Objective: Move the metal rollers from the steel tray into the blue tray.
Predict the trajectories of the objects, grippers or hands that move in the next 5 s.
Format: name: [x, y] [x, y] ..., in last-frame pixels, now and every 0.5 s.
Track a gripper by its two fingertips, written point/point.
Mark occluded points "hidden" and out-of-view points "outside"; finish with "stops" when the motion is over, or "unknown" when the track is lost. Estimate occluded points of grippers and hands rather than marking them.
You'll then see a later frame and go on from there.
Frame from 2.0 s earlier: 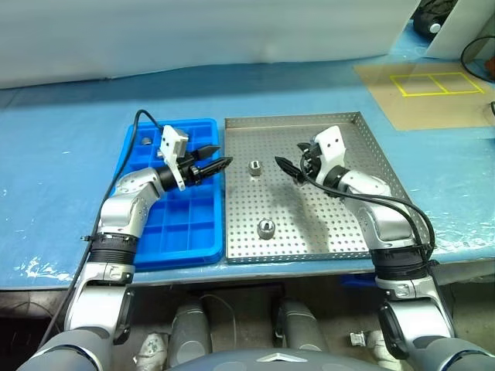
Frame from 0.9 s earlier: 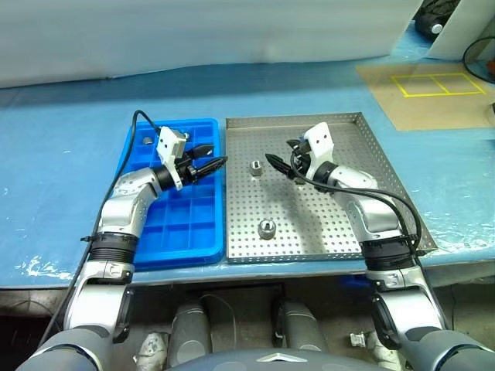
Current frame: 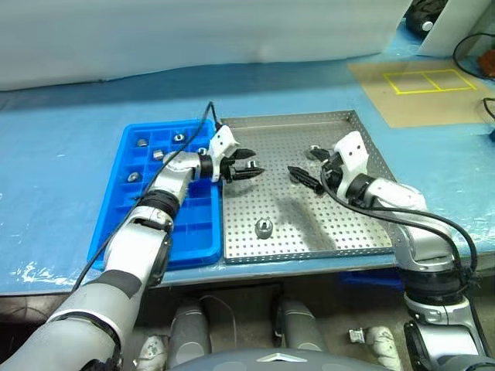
metal roller: [252, 166] [244, 167] [244, 167] [241, 167] [238, 163] [234, 145] [159, 166] [125, 200] [143, 204] [144, 205] [126, 215]
metal roller: [264, 228] [258, 227] [258, 227] [256, 227] [255, 227] [258, 229] [273, 230] [281, 231] [278, 230] [276, 229] [262, 227]
metal roller: [296, 176] [288, 173] [289, 173] [286, 173] [285, 172] [289, 172] hidden hidden hidden hidden [292, 173]
metal roller: [314, 151] [305, 150] [305, 150] [301, 149] [300, 149] [305, 149] hidden [342, 159] [338, 159] [335, 157] [313, 152]
metal roller: hidden [324, 171] [323, 172] [321, 170] [319, 169] hidden hidden [363, 188] hidden hidden [327, 172]
blue compartment tray: [162, 193] [153, 198] [153, 198] [150, 200] [149, 200] [150, 197] [173, 188] [184, 184] [181, 185] [178, 185] [160, 192]
left gripper: [256, 153]/[265, 170] [254, 150]/[263, 165] [251, 158]/[260, 173] [246, 159]/[254, 171] [243, 155]/[251, 167] [242, 135]/[250, 148] [168, 154]/[177, 168] [130, 188]/[144, 199] [131, 183]/[156, 200] [183, 139]/[204, 164] [252, 167]/[257, 197]
right gripper: [309, 151]/[288, 167] [320, 148]/[295, 165] [314, 155]/[291, 173] [318, 157]/[294, 174] [314, 155]/[290, 172] [292, 150]/[272, 169] [234, 149]/[224, 175] [214, 158]/[210, 184] [223, 158]/[216, 183] [247, 157]/[238, 182] [305, 172]/[287, 192]

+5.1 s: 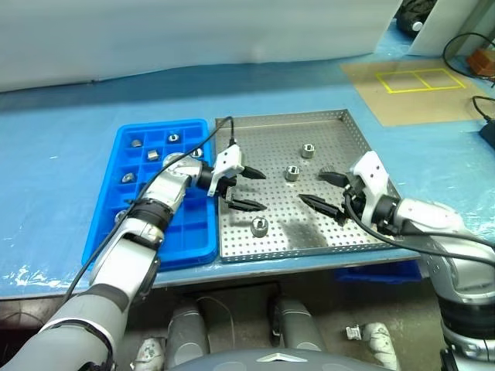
metal roller: [121, 217] [114, 224] [108, 226] [104, 224] [104, 224] [104, 225] [104, 225] [104, 224] [106, 223] [108, 222] [115, 216]
metal roller: [259, 226] [254, 226] [251, 226] [252, 226] [252, 226] [251, 226] [251, 226] [252, 226] [253, 226] [254, 226] [224, 194]
metal roller: [292, 173] [283, 172] [279, 172] [282, 172] [282, 172] [282, 172] [282, 172] [282, 172] [283, 172] [285, 172] hidden
metal roller: [308, 151] [298, 148] [294, 148] [296, 148] [296, 148] [295, 148] [295, 148] [297, 149] [298, 149] [299, 149] [309, 151]
metal roller: [327, 172] [318, 169] [313, 169] [316, 169] [316, 169] [316, 169] [316, 169] [316, 169] [317, 169] [319, 169] [329, 172]
blue compartment tray: [155, 194] [148, 199] [142, 201] [140, 200] [140, 200] [139, 200] [139, 200] [140, 200] [142, 199] [143, 198] [151, 195]
left gripper: [266, 177]/[267, 207] [269, 197]/[262, 226] [263, 206]/[254, 235] [263, 205]/[252, 237] [269, 192]/[261, 226] [268, 203]/[248, 236] [271, 214]/[254, 244] [268, 216]/[254, 242] [267, 218]/[256, 240] [266, 220]/[258, 237] [231, 187]/[230, 203]
right gripper: [318, 175]/[299, 195] [331, 185]/[307, 203] [328, 185]/[305, 204] [319, 184]/[298, 203] [319, 184]/[298, 203] [316, 185]/[294, 204] [316, 186]/[294, 205] [313, 192]/[293, 211] [310, 198]/[292, 220] [306, 204]/[290, 228] [282, 191]/[268, 215]

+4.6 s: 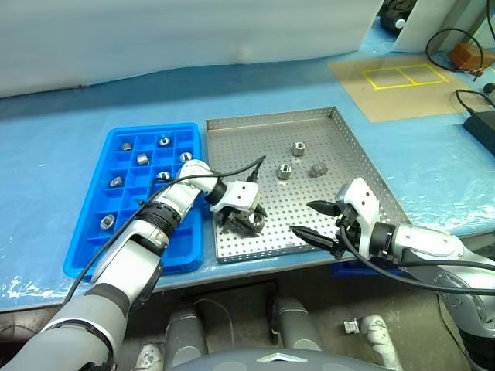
metal roller: [108, 222] [117, 215] [123, 210] hidden hidden hidden hidden [93, 236] [85, 246] [83, 248] [87, 244]
metal roller: [256, 221] [215, 188] [187, 171] [176, 178] [167, 184] [165, 185] hidden [119, 209] [112, 216] [109, 219] [108, 220]
metal roller: [285, 172] hidden hidden hidden [317, 179] hidden [288, 172] [271, 167] [263, 171] [262, 171] [252, 155]
metal roller: [299, 149] [311, 152] [322, 155] [329, 157] [334, 158] [327, 155] [304, 150] [284, 145] [276, 143] [273, 143] [278, 143]
metal roller: [319, 169] [332, 173] [340, 175] hidden hidden hidden hidden [303, 163] [297, 161] [295, 161] [299, 162]
metal roller: hidden hidden hidden hidden hidden hidden hidden [340, 181] [334, 177] [331, 176] [337, 179]
blue compartment tray: [143, 198] [153, 194] [162, 191] [169, 188] [175, 186] [166, 189] [145, 199] [127, 210] [120, 217] [118, 219] [123, 215]
left gripper: [267, 216]/[260, 232] [222, 179]/[222, 196] [190, 158]/[197, 174] [179, 159]/[191, 176] [180, 146]/[196, 164] [237, 101]/[253, 120] [270, 128]/[283, 145] [283, 149]/[294, 166] [272, 159]/[281, 172] [270, 160]/[278, 171] [261, 145]/[269, 159]
right gripper: [306, 203]/[289, 227] [276, 188]/[263, 212] [256, 179]/[246, 203] [253, 181]/[244, 205] [254, 180]/[245, 205] [286, 170]/[271, 192] [318, 179]/[296, 197] [336, 190]/[310, 205] [334, 187]/[307, 203] [330, 185]/[305, 201] [313, 178]/[290, 196]

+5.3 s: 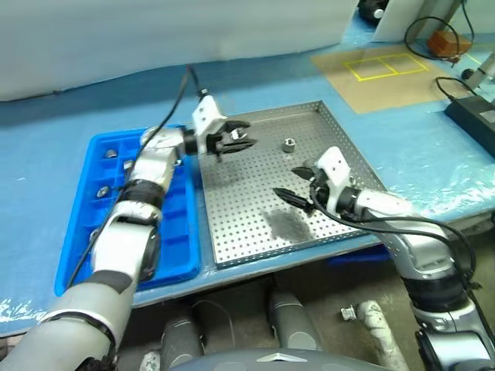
metal roller: [95, 235] [134, 209] [147, 199] [144, 200] [141, 202] [127, 209] [125, 210] [123, 211] hidden hidden [131, 206]
metal roller: hidden [176, 182] [175, 182] hidden hidden hidden hidden hidden hidden hidden [156, 185]
metal roller: [238, 134] [178, 185] [154, 215] [153, 224] [152, 232] hidden hidden hidden hidden [138, 240] [146, 235]
metal roller: [288, 145] [329, 156] [343, 160] [339, 159] [336, 158] hidden hidden [317, 149] [316, 151] [299, 154] [229, 165]
metal roller: [309, 164] hidden hidden hidden hidden [331, 176] [332, 177] [331, 177] [333, 179] hidden hidden
metal roller: [348, 182] [386, 206] [401, 216] hidden hidden hidden hidden hidden hidden hidden [383, 205]
blue compartment tray: [131, 207] [170, 191] [182, 184] [179, 185] [175, 186] [161, 190] [158, 191] [157, 192] [159, 191] [156, 192] [164, 189]
left gripper: [251, 124]/[258, 141] [191, 174]/[199, 190] [174, 192]/[182, 211] [191, 173]/[200, 194] [208, 153]/[217, 178] [249, 146]/[259, 172] [261, 152]/[271, 178] [256, 156]/[266, 181] [252, 155]/[262, 181] [228, 158]/[237, 185] [172, 151]/[186, 179]
right gripper: [291, 170]/[272, 189] [255, 171]/[243, 194] [243, 170]/[233, 194] [253, 166]/[242, 189] [263, 161]/[252, 184] [301, 144]/[281, 157] [309, 124]/[291, 139] [314, 130]/[298, 147] [314, 139]/[302, 152] [297, 145]/[281, 153] [216, 158]/[210, 172]

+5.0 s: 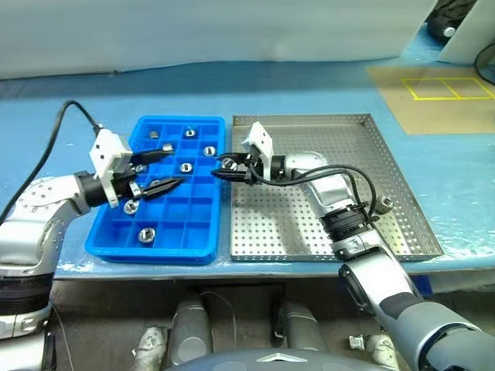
metal roller: [131, 206] [143, 201] [143, 201] [143, 200] [136, 205] [114, 218] [112, 220] [113, 220] [112, 220] [115, 217] [138, 203]
metal roller: [156, 185] [168, 182] [168, 182] [168, 182] [169, 181] hidden [136, 196] [135, 196] [135, 197] [139, 195] [162, 184]
metal roller: [146, 235] [156, 230] [156, 229] [156, 228] [158, 226] hidden hidden hidden hidden [131, 247] [151, 232]
metal roller: [229, 165] [191, 170] [186, 199] [184, 201] [181, 207] [166, 216] hidden hidden hidden [163, 216] [183, 207]
metal roller: hidden [364, 188] [364, 188] [363, 187] [356, 184] [334, 175] [329, 174] [326, 173] [323, 172] [261, 148] [207, 174]
metal roller: [383, 205] [396, 214] [396, 214] [395, 214] [387, 209] [363, 196] hidden hidden hidden hidden hidden
blue compartment tray: [164, 189] [176, 185] [176, 185] [177, 184] [170, 187] [148, 196] [145, 197] [145, 197] [145, 197] [148, 196] [171, 186]
left gripper: [172, 151]/[186, 179] [135, 165]/[158, 187] [135, 165]/[158, 187] [146, 160]/[168, 182] [191, 150]/[208, 172] [266, 141]/[275, 165] [275, 148]/[283, 174] [268, 152]/[276, 179] [267, 154]/[274, 181] [213, 155]/[220, 182] [161, 165]/[177, 192]
right gripper: [216, 158]/[210, 172] [179, 162]/[172, 179] [173, 193]/[170, 210] [177, 179]/[172, 198] [231, 153]/[218, 172] [334, 145]/[312, 155] [343, 161]/[317, 168] [333, 165]/[312, 173] [328, 164]/[309, 172] [259, 142]/[247, 154] [204, 167]/[198, 184]

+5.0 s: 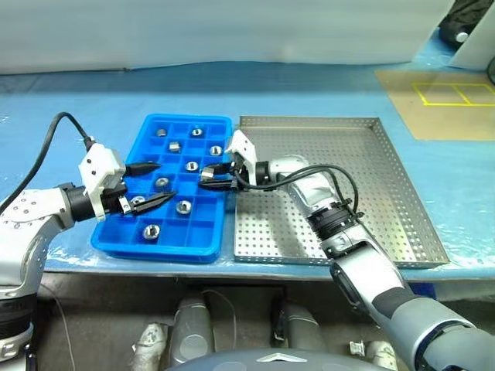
metal roller: [138, 203] [142, 201] [142, 201] [126, 209] [125, 210] [128, 207] [129, 207] [129, 207] [128, 207] hidden [156, 193]
metal roller: [162, 184] [166, 182] [166, 182] [150, 189] [150, 189] [154, 188] [155, 187] [154, 187] [155, 187] [162, 185] [178, 178]
metal roller: [151, 232] [155, 230] [155, 230] [141, 238] [141, 238] [144, 236] [145, 236] [144, 236] [144, 236] [150, 232] [165, 224]
metal roller: [183, 207] [187, 206] [187, 206] [174, 211] [173, 211] [176, 209] [176, 209] [177, 209] [177, 209] [183, 207] [197, 202]
metal roller: [207, 174] [205, 183] [209, 187] [195, 191] [194, 191] [198, 190] [198, 189] [198, 189] [198, 189] [199, 189] hidden
metal roller: hidden hidden [234, 170] [221, 171] [220, 171] [223, 170] [224, 172] [225, 169] [217, 176] [202, 196] [198, 221]
blue compartment tray: [171, 186] [175, 185] [175, 185] [159, 191] [158, 191] [161, 189] [162, 189] [162, 189] [162, 189] [169, 187] [187, 182]
left gripper: [161, 165]/[177, 192] [154, 167]/[172, 194] [167, 158]/[183, 185] [197, 151]/[208, 176] [194, 155]/[205, 181] [181, 161]/[194, 188] [176, 163]/[189, 189] [177, 159]/[191, 185] [174, 164]/[188, 191] [163, 178]/[179, 205] [148, 191]/[168, 218]
right gripper: [204, 167]/[198, 184] [196, 169]/[192, 189] [213, 158]/[203, 185] [255, 160]/[238, 181] [248, 162]/[233, 184] [229, 162]/[216, 186] [220, 163]/[215, 179] [222, 161]/[215, 175] [212, 168]/[208, 183] [195, 189]/[195, 206] [189, 214]/[192, 231]

